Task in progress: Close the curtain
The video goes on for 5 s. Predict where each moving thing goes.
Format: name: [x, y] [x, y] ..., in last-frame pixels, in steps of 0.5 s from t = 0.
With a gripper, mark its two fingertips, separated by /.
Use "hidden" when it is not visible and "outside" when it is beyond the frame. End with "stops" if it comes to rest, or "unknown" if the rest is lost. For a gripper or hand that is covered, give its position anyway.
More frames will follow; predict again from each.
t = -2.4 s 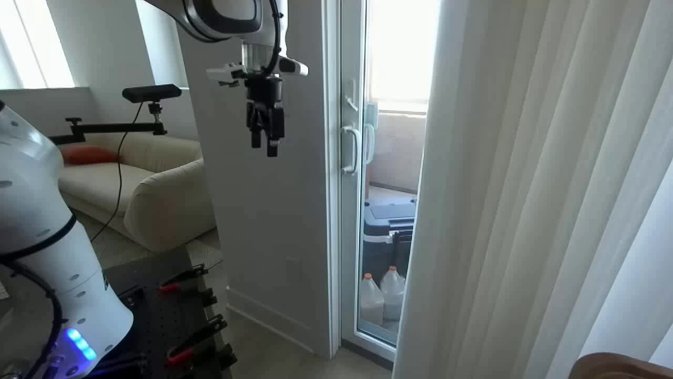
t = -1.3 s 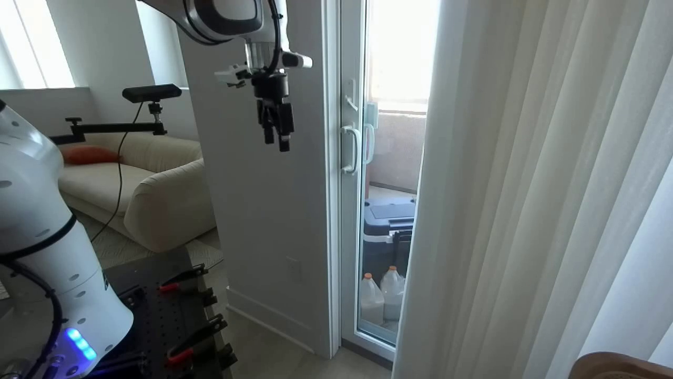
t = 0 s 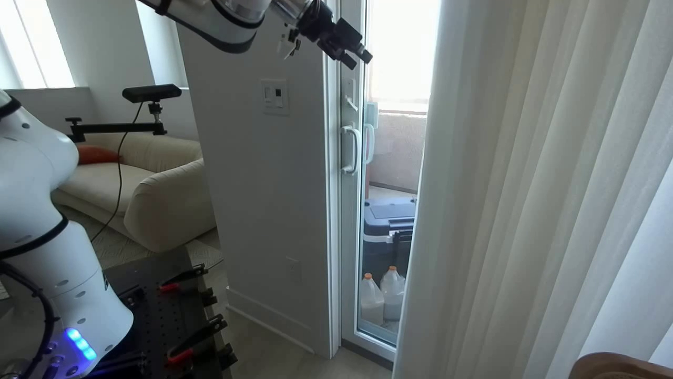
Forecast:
gripper: [369, 59]/[354, 66] [383, 48]/[371, 55] [397, 45]/[395, 47] [424, 42]/[424, 42] [460, 36]/[460, 36] [447, 38]/[447, 38] [414, 44]/[415, 44] [381, 70]/[381, 70] [376, 76]/[376, 76] [406, 73]/[406, 74] [447, 62]/[447, 62]

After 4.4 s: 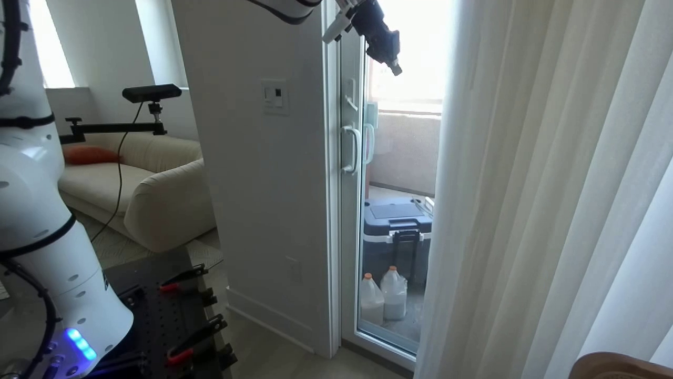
white sheer curtain: [553, 186] [550, 186] [542, 186] [534, 185] [521, 186] [514, 186] [516, 186] [522, 186] [528, 187] [534, 187] [536, 187]
gripper: [400, 74]/[400, 74] [438, 65]/[437, 65] [484, 42]/[484, 42] [474, 26]/[474, 26] [445, 16]/[446, 29] [440, 15]/[441, 43] [434, 25]/[430, 46] [438, 28]/[427, 44] [456, 17]/[439, 34] [468, 15]/[452, 34] [471, 25]/[457, 40]

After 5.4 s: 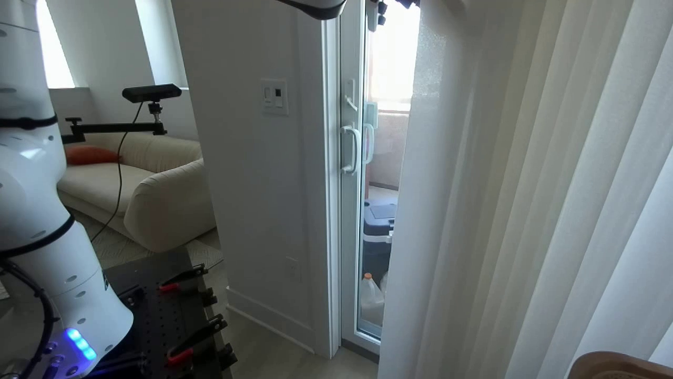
white sheer curtain: [536, 187] [538, 187] [537, 187] [537, 187] [540, 187] [542, 187] [538, 186] [528, 186] [510, 185] [488, 184] [464, 184]
gripper: [471, 33]/[464, 40] [470, 32]/[467, 35] [472, 24]/[460, 35] [479, 17]/[465, 32] [491, 20]/[486, 26] [490, 20]/[487, 23] [462, 25]/[460, 28] [391, 27]/[390, 30] [338, 25]/[337, 28] [284, 30]/[284, 33] [242, 38]/[241, 40]

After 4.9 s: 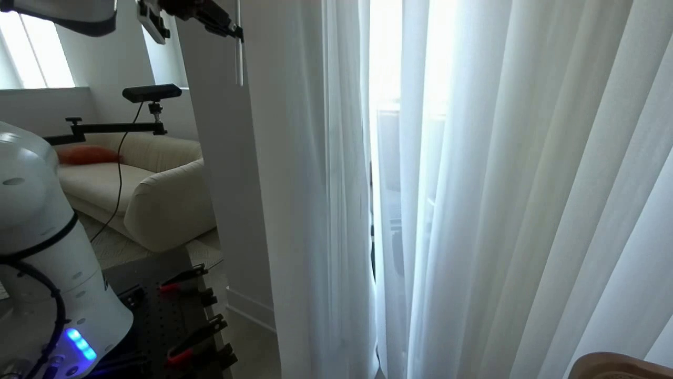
white sheer curtain: [467, 184] [449, 184] [452, 184] [457, 183] [462, 183] [467, 184] [471, 183] [467, 183] [472, 184] [477, 183] [470, 183]
gripper: [246, 37]/[245, 39] [224, 41]/[223, 43] [215, 41]/[215, 43] [217, 41]/[217, 43] [219, 51]/[218, 54] [221, 99]/[214, 108] [223, 105]/[215, 116] [253, 76]/[246, 89] [302, 53]/[293, 70] [318, 37]/[303, 61] [322, 37]/[306, 61]

